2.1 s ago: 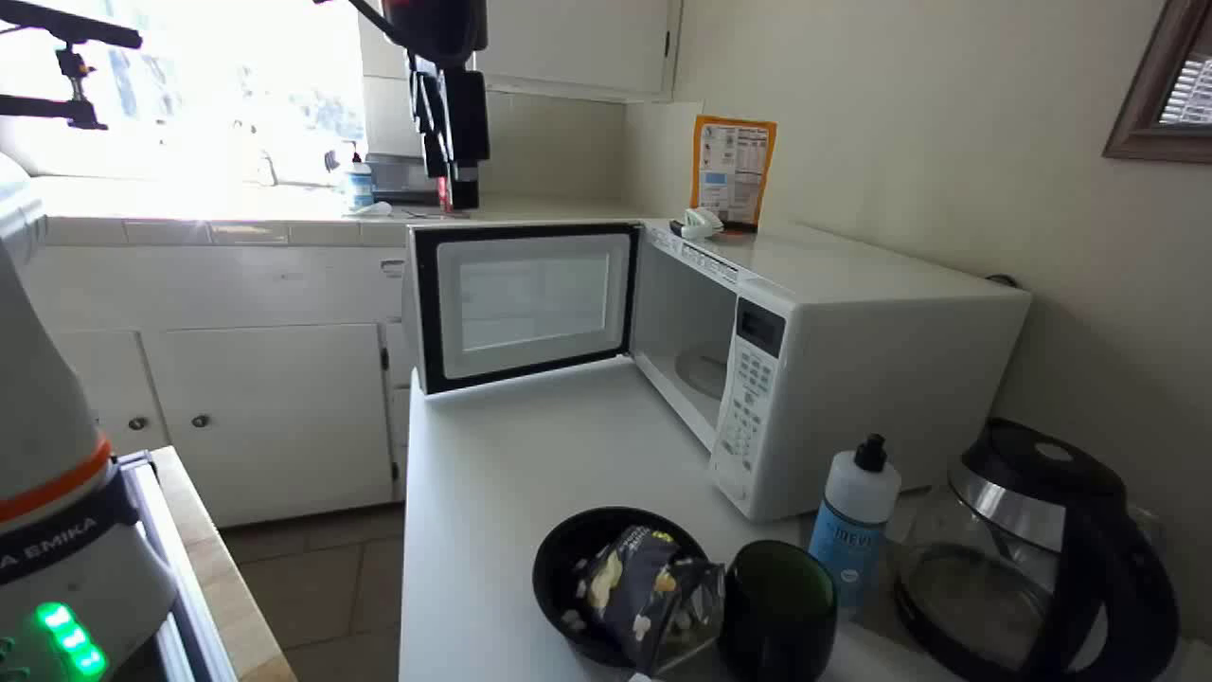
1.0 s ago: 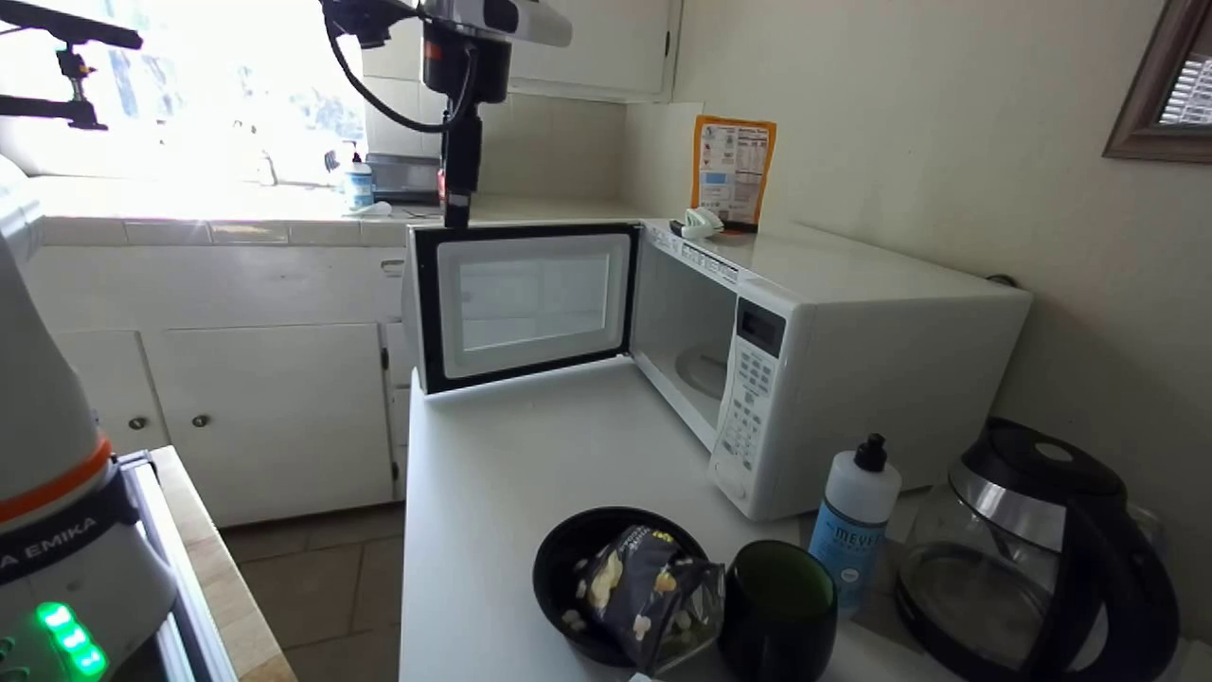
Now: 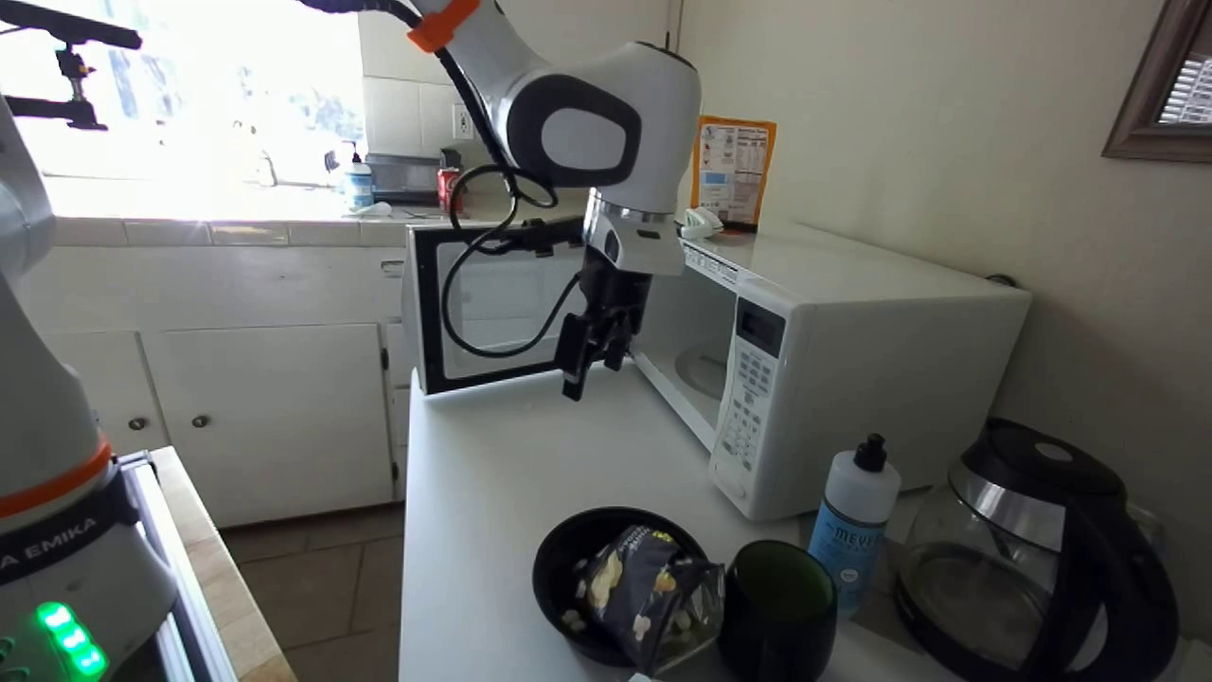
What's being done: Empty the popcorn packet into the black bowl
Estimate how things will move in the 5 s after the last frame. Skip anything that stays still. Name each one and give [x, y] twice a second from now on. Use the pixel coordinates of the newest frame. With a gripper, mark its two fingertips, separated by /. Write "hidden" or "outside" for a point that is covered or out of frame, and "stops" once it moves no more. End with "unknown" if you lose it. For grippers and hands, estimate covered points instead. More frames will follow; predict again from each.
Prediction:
gripper: [573, 396]/[609, 369] [612, 408]/[653, 380] [613, 453]/[662, 431] [602, 505]/[663, 490] [627, 520]/[673, 510] [645, 535]/[690, 527] [644, 554]/[693, 544] [650, 553]/[687, 545] [661, 554]/[686, 549] [667, 550]/[676, 548] [661, 545]/[662, 544]

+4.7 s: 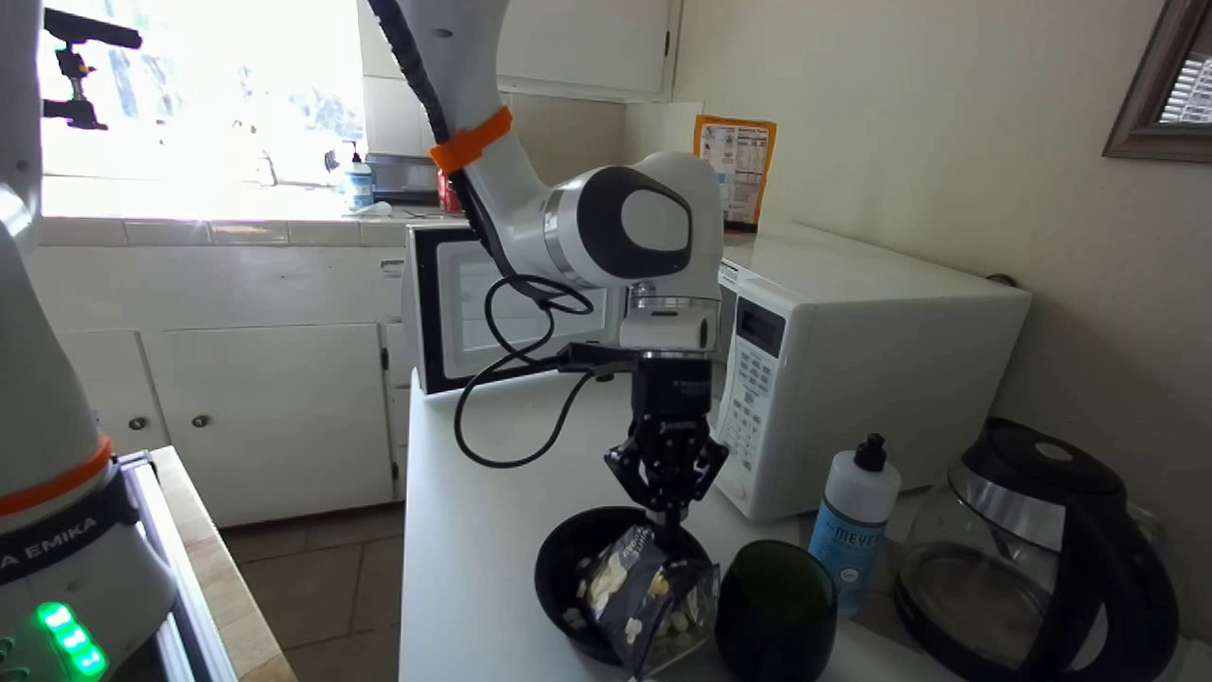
dark popcorn packet: [648, 597] [640, 594] [617, 575] [593, 555] [568, 521] [543, 486] [532, 468] [540, 474] [549, 480] [553, 474] [560, 473]
gripper: [668, 547]/[669, 547] [662, 549]/[664, 548] [661, 563]/[662, 563] [621, 513]/[621, 513] [613, 458]/[614, 457] [573, 435]/[574, 435] [577, 448]/[577, 448] [594, 459]/[594, 459] [605, 468]/[605, 467] [612, 464]/[612, 464] [619, 466]/[618, 466]

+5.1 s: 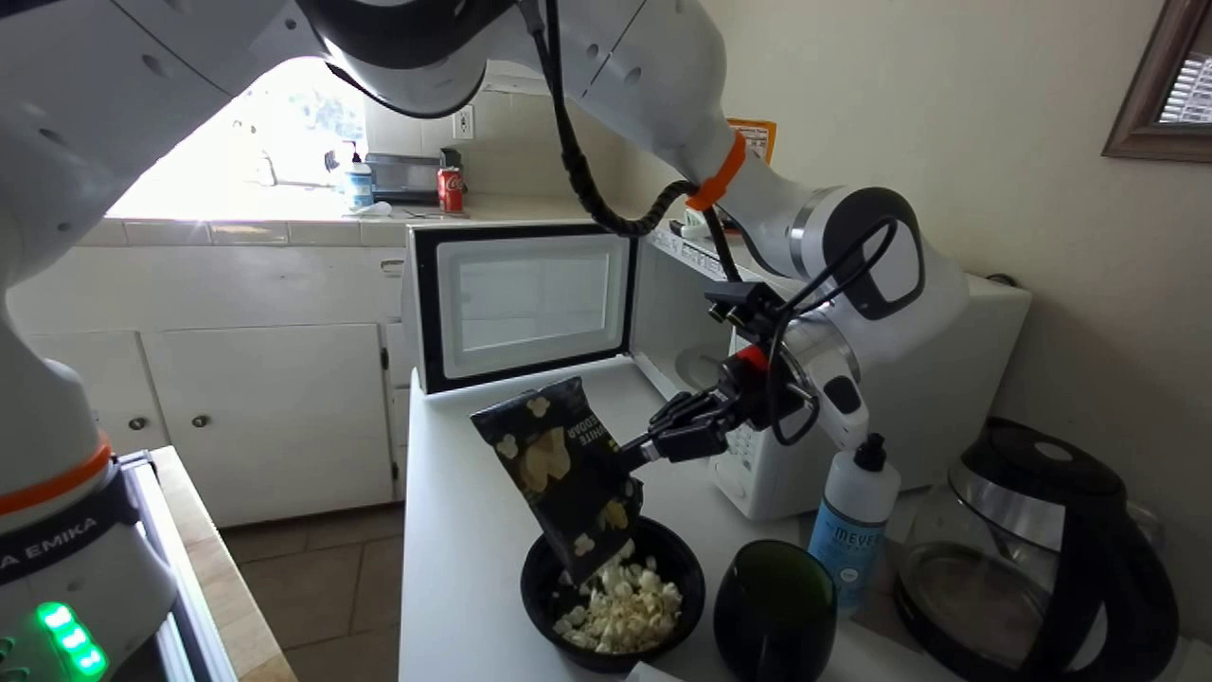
dark popcorn packet: [562, 474] [575, 469] [600, 481] [600, 506] [598, 530] [619, 527] [688, 510] [779, 527] [829, 588] [915, 632] [975, 621]
gripper: [621, 466]/[621, 465] [632, 459]/[632, 458] [649, 461]/[650, 461] [644, 474]/[644, 474] [629, 487]/[630, 488] [620, 476]/[621, 476] [694, 464]/[696, 464] [797, 473]/[798, 473] [879, 573]/[880, 573] [1008, 669]/[1010, 670] [1028, 601]/[1030, 602]

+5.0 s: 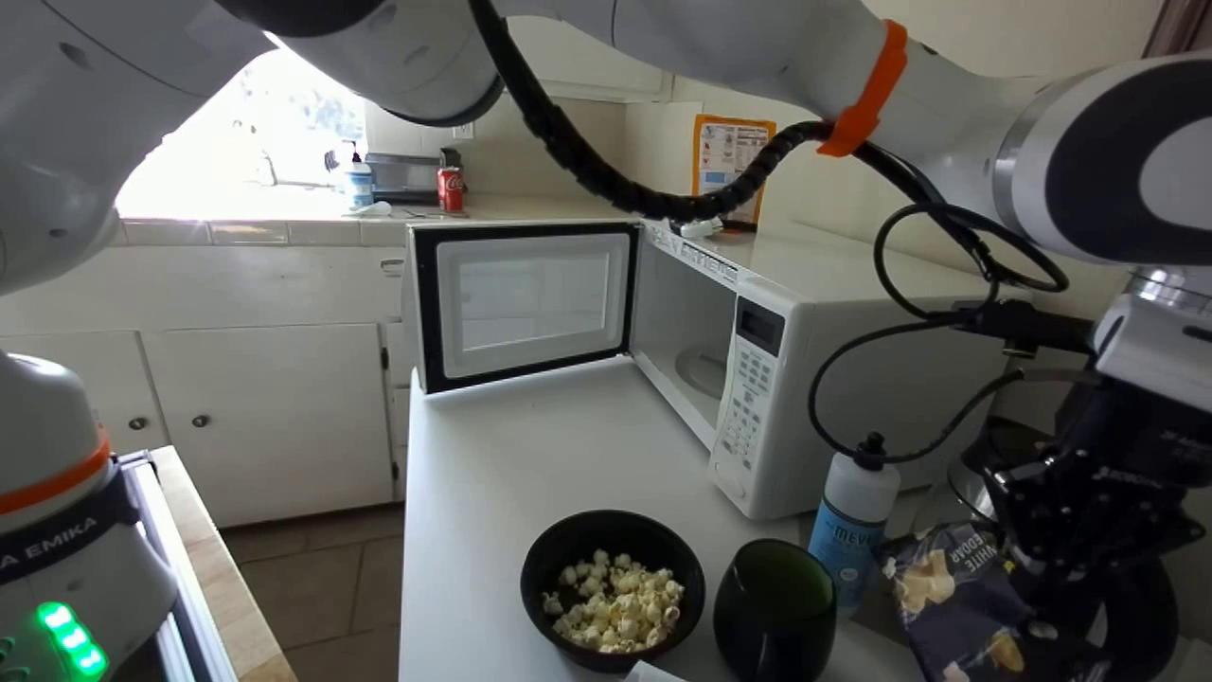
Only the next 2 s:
dark popcorn packet: [975, 621] [899, 657] stops
gripper: [1028, 601]/[1030, 602] [988, 562]/[1053, 571] [1113, 671]/outside outside [1120, 654]/[1131, 541]

